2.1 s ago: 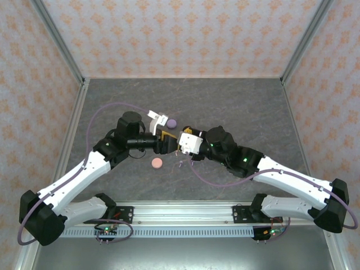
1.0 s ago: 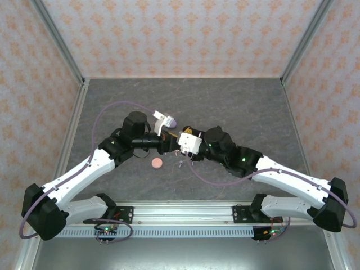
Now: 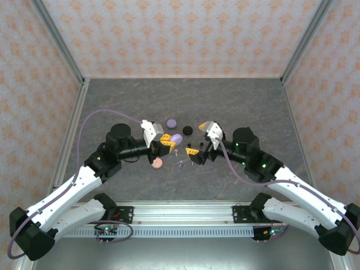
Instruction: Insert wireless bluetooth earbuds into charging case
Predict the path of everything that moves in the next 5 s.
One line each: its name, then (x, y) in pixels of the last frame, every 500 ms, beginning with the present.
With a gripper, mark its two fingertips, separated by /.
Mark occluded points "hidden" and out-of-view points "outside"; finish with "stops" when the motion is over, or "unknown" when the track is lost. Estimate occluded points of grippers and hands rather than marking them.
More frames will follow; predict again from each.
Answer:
purple oval charging case: (176, 139) (176, 139) (176, 140) (175, 140) (176, 142) (177, 145) stops
robot's left gripper: (174, 140)/(175, 143) (174, 141)/(175, 144) (174, 142)/(175, 145) (174, 143)/(175, 145) (174, 143)/(175, 146) (175, 145)/(175, 148) (175, 145)/(176, 148) (176, 146)/(177, 151) (177, 145)/(178, 152) (178, 147)/(179, 151) (179, 147)/(180, 151)
robot's right gripper: (187, 151)/(197, 128) (181, 143)/(191, 121) (178, 137)/(189, 116) (177, 134)/(188, 114) (184, 129)/(196, 111) (190, 154)/(191, 135) (183, 155)/(182, 142) (182, 149)/(182, 146) (182, 149)/(182, 146) (183, 150)/(182, 144) (182, 148)/(182, 133)

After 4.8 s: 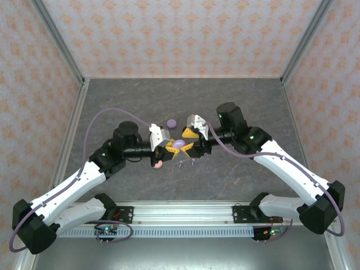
purple oval charging case: (178, 145) (178, 144) (178, 142) (175, 143) (172, 144) (170, 145) (168, 146) (168, 146) (170, 146) (176, 146) (181, 147)
robot's left gripper: (179, 147)/(179, 150) (179, 146)/(179, 150) (179, 147)/(179, 150) (177, 146)/(178, 149) (171, 149)/(172, 152) (169, 150)/(170, 153) (168, 150)/(169, 154) (168, 150)/(169, 154) (169, 151)/(170, 154) (177, 151)/(178, 154) (181, 151)/(182, 154)
robot's right gripper: (182, 151)/(182, 137) (182, 146)/(183, 130) (181, 138)/(184, 123) (194, 125)/(204, 114) (192, 145)/(201, 142) (179, 163)/(185, 161) (177, 164)/(182, 162) (179, 163)/(182, 163) (185, 154)/(188, 153) (197, 131)/(200, 129) (187, 138)/(189, 135)

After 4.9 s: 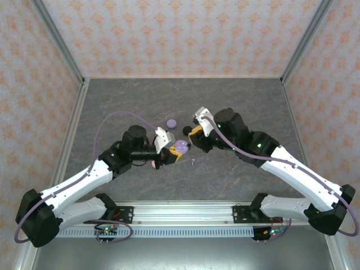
purple earbud: hidden hidden hidden hidden hidden hidden hidden (212, 154) hidden hidden (214, 129)
robot's right gripper: (189, 136)/(191, 133) (181, 141)/(182, 138) (179, 142)/(181, 138) (179, 143)/(181, 139) (178, 144)/(180, 140) (178, 145)/(179, 141) (176, 145)/(178, 140) (177, 142)/(183, 133) (204, 132)/(216, 126) (209, 135)/(218, 132) (202, 126)/(210, 124)

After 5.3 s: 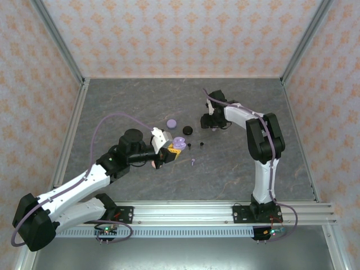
purple oval charging case: (179, 143) (179, 143) (179, 143) (179, 143) (179, 143) (178, 141) (178, 136) (177, 134) (176, 133) (176, 133) (173, 133)
purple earbud: (214, 129) hidden hidden hidden (214, 134) hidden hidden hidden hidden (209, 154) hidden
robot's left gripper: (179, 148)/(180, 151) (179, 148)/(180, 151) (179, 148)/(180, 151) (179, 148)/(180, 151) (179, 148)/(180, 151) (179, 146)/(180, 149) (178, 139)/(180, 142) (179, 138)/(181, 140) (178, 137)/(180, 139) (178, 137)/(180, 139) (173, 137)/(175, 139)
robot's right gripper: (203, 126)/(212, 124) (207, 133)/(215, 131) (208, 132)/(216, 129) (208, 133)/(213, 130) (208, 133)/(210, 132) (208, 127)/(210, 126) (202, 118)/(204, 119) (204, 130)/(206, 131) (207, 150)/(209, 151) (207, 152)/(211, 155) (206, 145)/(213, 146)

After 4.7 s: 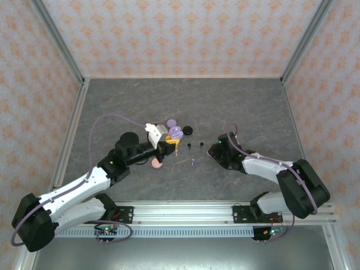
purple oval charging case: (175, 133) (171, 134) (170, 134) (169, 134) (169, 134) (169, 133) (168, 134) (167, 134) (167, 134) (169, 135) (174, 135)
purple earbud: (209, 154) hidden hidden hidden hidden hidden (207, 154) (206, 154) (206, 154) (204, 146) (199, 127)
robot's left gripper: (177, 137)/(179, 140) (171, 137)/(173, 140) (171, 138)/(173, 141) (171, 138)/(173, 141) (171, 138)/(173, 141) (170, 137)/(172, 140) (169, 138)/(171, 140) (168, 139)/(170, 141) (168, 138)/(170, 141) (170, 139)/(172, 141) (176, 139)/(178, 141)
robot's right gripper: (209, 152)/(215, 155) (206, 152)/(213, 152) (205, 159)/(212, 158) (203, 154)/(210, 152) (203, 157)/(210, 155) (201, 157)/(206, 156) (201, 150)/(208, 149) (203, 153)/(208, 152) (203, 153)/(206, 152) (203, 143)/(206, 143) (198, 121)/(200, 120)

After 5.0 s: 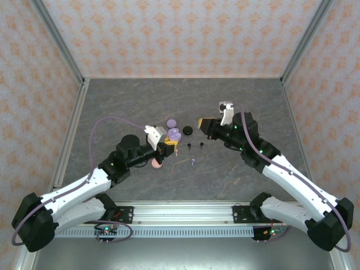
robot's right gripper: (199, 121)/(201, 120) (181, 130)/(184, 128) (177, 130)/(179, 128) (175, 131)/(178, 128) (175, 131)/(178, 129) (175, 134)/(178, 131) (175, 134)/(178, 131) (172, 134)/(180, 127) (175, 137)/(181, 132) (173, 139)/(179, 134) (172, 136)/(179, 131)

